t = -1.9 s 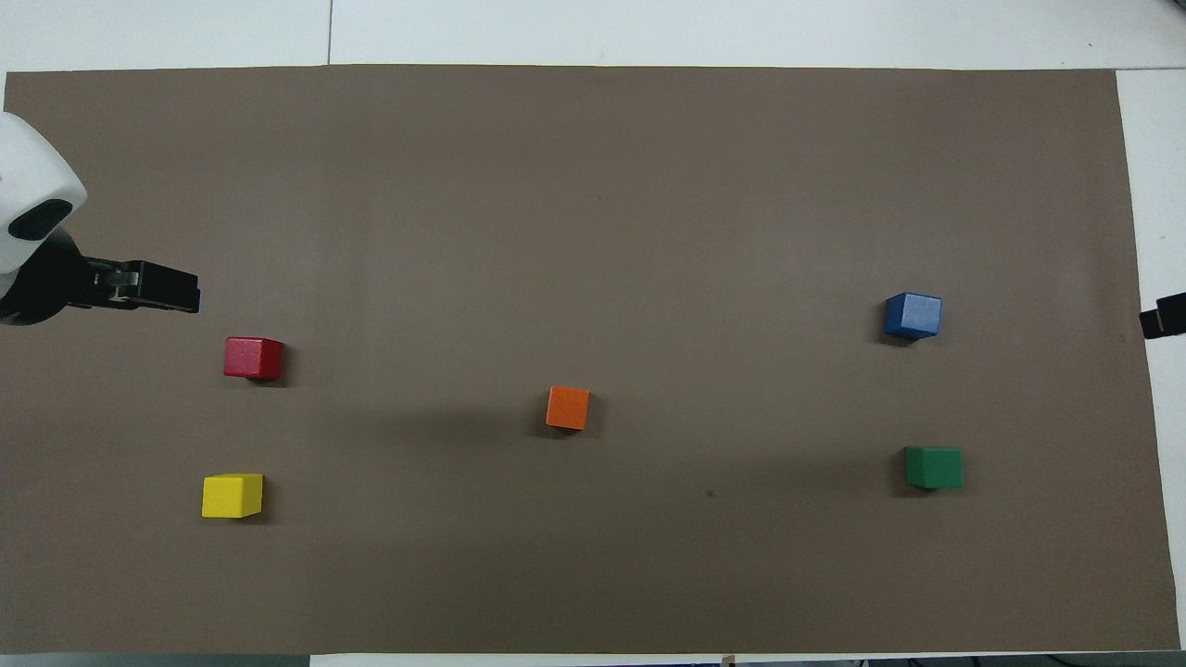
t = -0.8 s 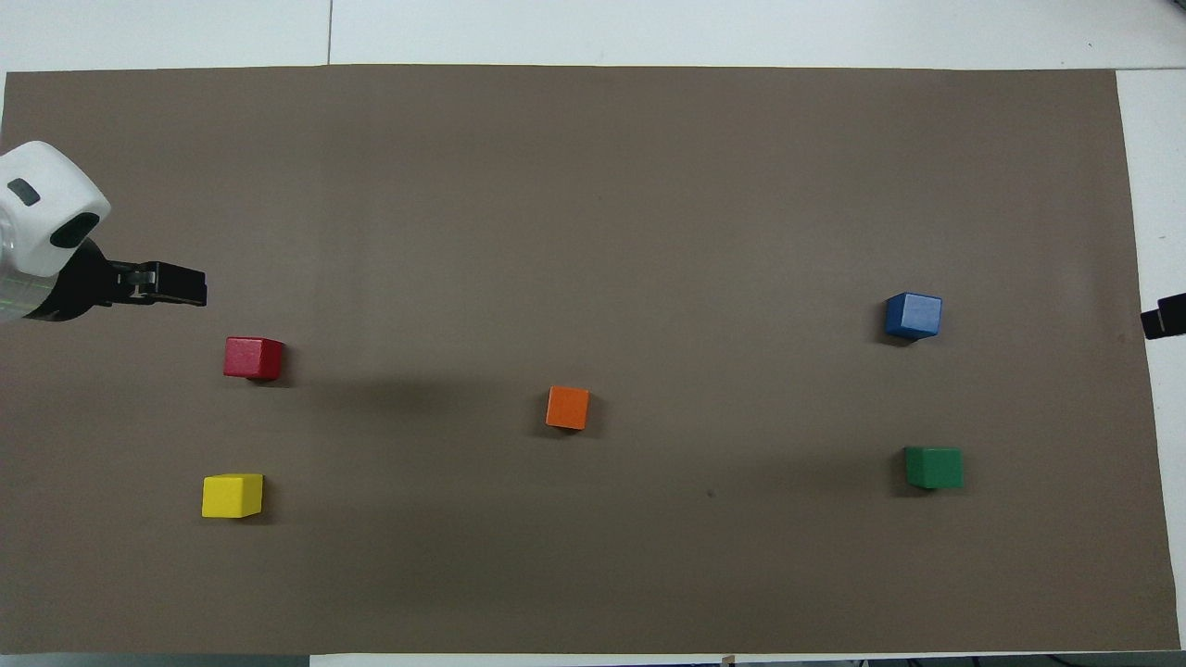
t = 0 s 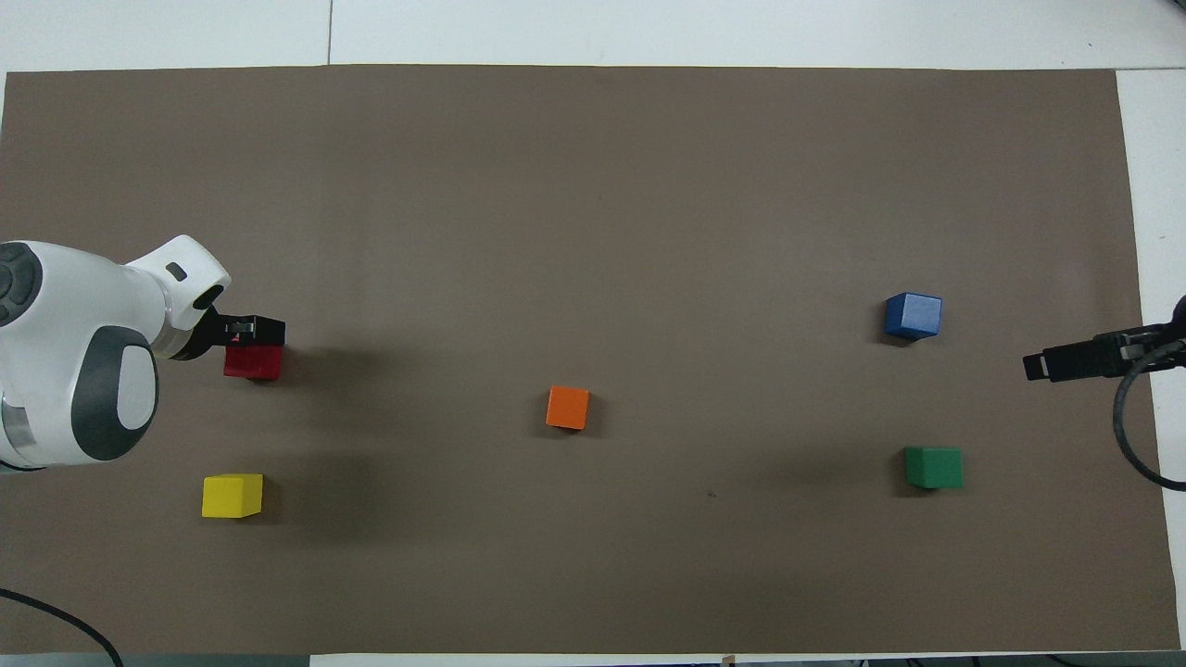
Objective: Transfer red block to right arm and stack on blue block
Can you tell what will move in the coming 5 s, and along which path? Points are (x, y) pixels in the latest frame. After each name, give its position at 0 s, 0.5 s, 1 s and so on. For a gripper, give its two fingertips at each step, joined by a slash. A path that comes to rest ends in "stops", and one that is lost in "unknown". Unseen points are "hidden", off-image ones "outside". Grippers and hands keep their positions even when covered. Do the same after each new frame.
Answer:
red block: (254, 358) (255, 357) (282, 338) (426, 324) (564, 334) (650, 443) (638, 452) (628, 475) (632, 500) stops
robot's left gripper: (274, 335)/(206, 336) (287, 355)/(228, 356) (303, 332)/(262, 344) (456, 297)/(430, 345) (588, 306)/(584, 365) (665, 414)/(660, 471) (654, 421)/(649, 479) (645, 443)/(640, 502) (649, 472)/(642, 530) stops
robot's right gripper: (1113, 353)/(1032, 367) (943, 359)/(903, 354) (855, 381)/(860, 385) (760, 423)/(806, 436) (651, 472)/(714, 498) (611, 500)/(683, 524) (616, 501)/(692, 523) (605, 495)/(682, 518) (598, 476)/(676, 500) (582, 487)/(649, 509) (588, 488)/(635, 504)

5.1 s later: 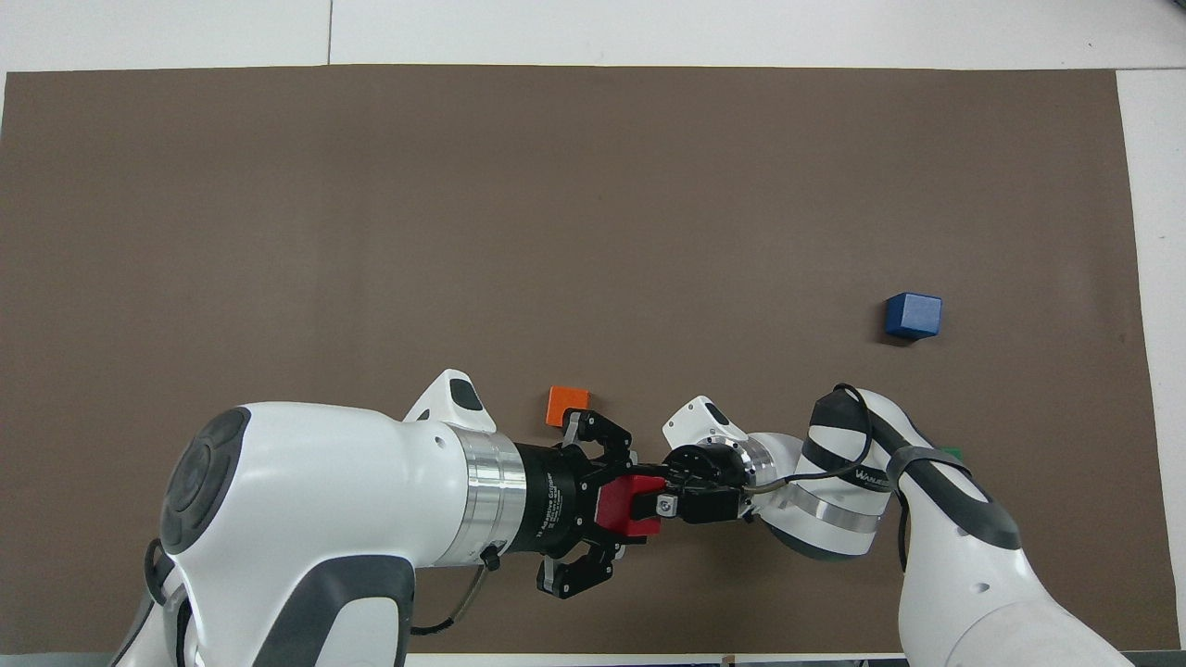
red block: (628, 506) (621, 493) (613, 480) (624, 459) (673, 437) (754, 441) (854, 424) (949, 391) (957, 350) (942, 329) (933, 316)
robot's left gripper: (648, 473)/(640, 531) (597, 416)/(591, 521) (420, 357)/(401, 457) (224, 328)/(151, 386) (195, 273)/(99, 296) (207, 269)/(111, 282) (222, 323)/(127, 330) (225, 307)/(132, 314) (219, 286)/(125, 293) stops
robot's right gripper: (588, 488)/(635, 504) (585, 482)/(629, 498) (583, 475)/(626, 491) (581, 449)/(618, 465) (627, 416)/(660, 428) (711, 430)/(729, 443) (830, 423)/(821, 438) (953, 380)/(917, 392) (965, 341)/(922, 346) (958, 325)/(915, 325) (950, 312)/(908, 310)

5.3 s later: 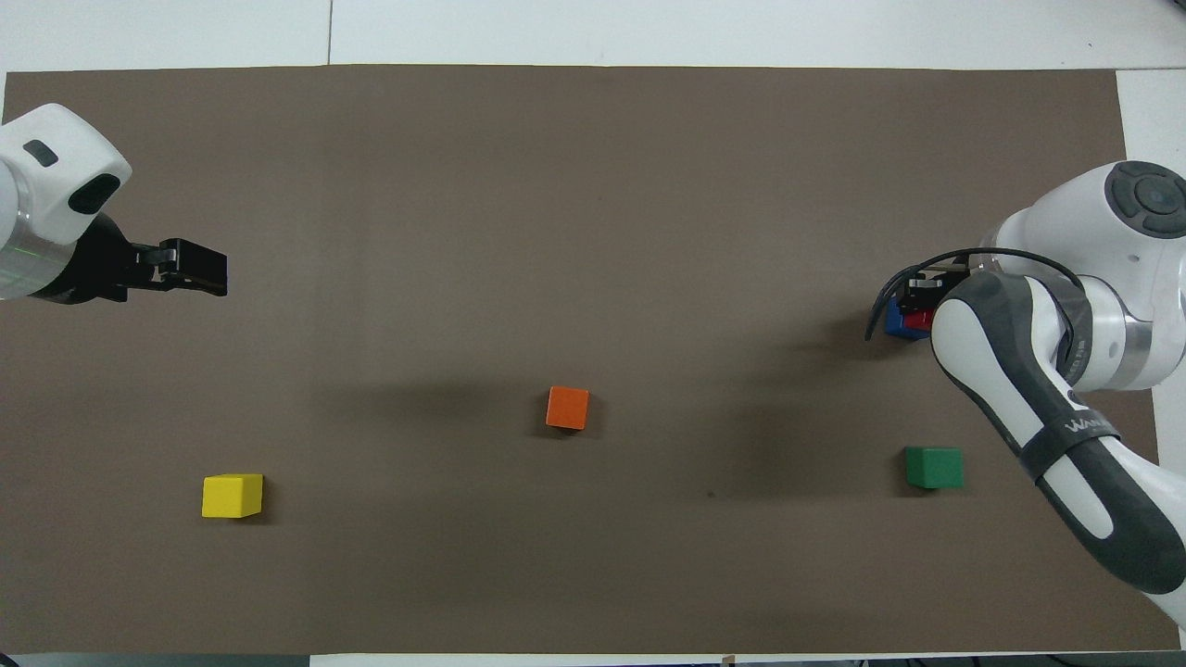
robot's right gripper: (948, 307)/(906, 304) (948, 303)/(907, 297) (950, 303)/(909, 297) (946, 304)/(906, 297) (951, 305)/(902, 296) (965, 293)/(897, 279) (1054, 238)/(971, 234) (1133, 285)/(1038, 287) outside/(1089, 357) outside/(1101, 316) outside/(1095, 325)

